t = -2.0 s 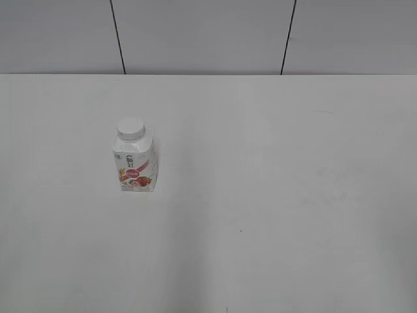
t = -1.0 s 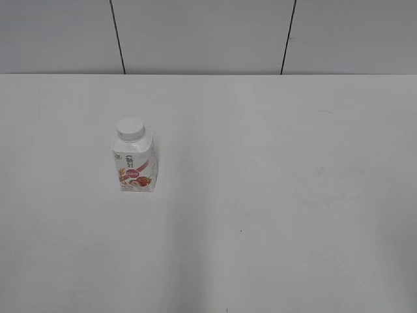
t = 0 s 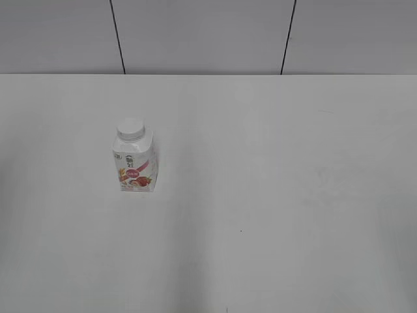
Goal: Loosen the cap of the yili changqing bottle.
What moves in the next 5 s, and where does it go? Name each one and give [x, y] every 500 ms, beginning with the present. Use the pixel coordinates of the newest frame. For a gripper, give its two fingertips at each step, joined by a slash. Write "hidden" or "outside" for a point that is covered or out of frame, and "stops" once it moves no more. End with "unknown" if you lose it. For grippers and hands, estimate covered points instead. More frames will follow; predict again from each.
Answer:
robot's left gripper: outside outside [12, 126]/[28, 129] [66, 148]/[79, 154] [79, 162]/[99, 178] [97, 156]/[109, 172] [108, 148]/[118, 162] [120, 149]/[127, 164] [119, 147]/[126, 163] [119, 146]/[126, 162] [119, 141]/[128, 161]

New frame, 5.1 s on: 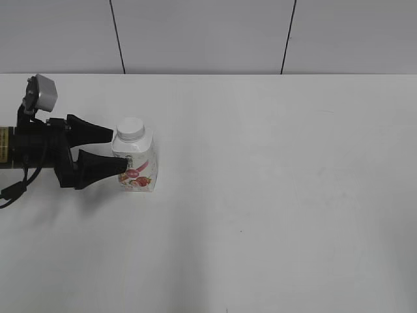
white yogurt bottle: [135, 156] [135, 156] [136, 155] [137, 157] [138, 157] [139, 154] [145, 152] [185, 147] [215, 146] [220, 160] [220, 162]
robot's left gripper: [119, 140]/[128, 162] [129, 141]/[136, 161] [140, 153]/[145, 172] [158, 156]/[162, 175] [159, 163]/[161, 181] [159, 163]/[161, 179] [159, 154]/[163, 168] [209, 146]/[214, 163] [231, 148]/[237, 165] [235, 165]/[241, 182] [235, 166]/[240, 183]

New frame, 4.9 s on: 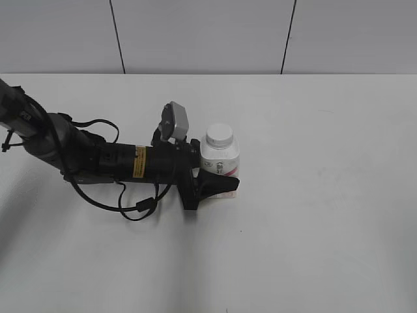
robot's right gripper: outside outside outside outside outside [370, 92]/[414, 111] [266, 114]/[309, 125] [220, 113]/[259, 121] [207, 126]/[245, 132] [202, 131]/[239, 137] [209, 138]/[238, 142]

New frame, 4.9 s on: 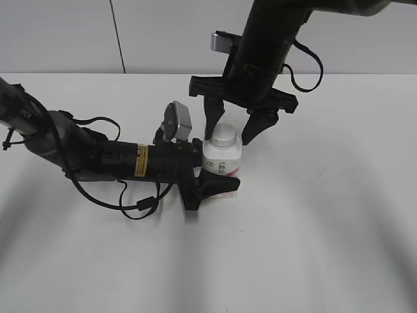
robot's right gripper: [207, 138]/[240, 142] [210, 139]/[235, 142] [212, 141]/[232, 136] [220, 146]/[229, 132] [225, 147]/[224, 130] [226, 147]/[222, 129] [226, 148]/[222, 128] [228, 148]/[225, 124] [222, 129]/[238, 112] [216, 122]/[248, 119] [207, 126]/[240, 127]

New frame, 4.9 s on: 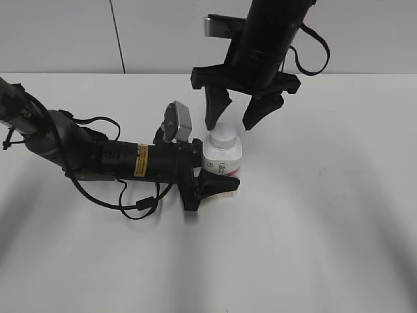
robot's right gripper: [209, 129]/[242, 128] [204, 124]/[237, 125] [204, 124]/[237, 125] [206, 135]/[238, 135] [210, 140]/[238, 139] [210, 140]/[234, 140] [212, 141]/[233, 138] [221, 146]/[228, 132] [225, 147]/[224, 130] stops

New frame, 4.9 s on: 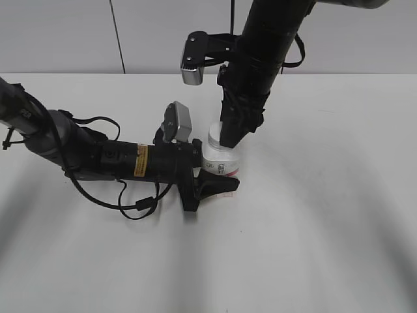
robot's right gripper: [225, 146]/[223, 129] [225, 148]/[223, 128] [224, 145]/[223, 122] [218, 130]/[233, 113] [209, 119]/[240, 117] [207, 126]/[239, 127] [206, 124]/[239, 125] [206, 126]/[239, 128] [205, 141]/[237, 143] [209, 144]/[235, 145] [216, 151]/[235, 144]

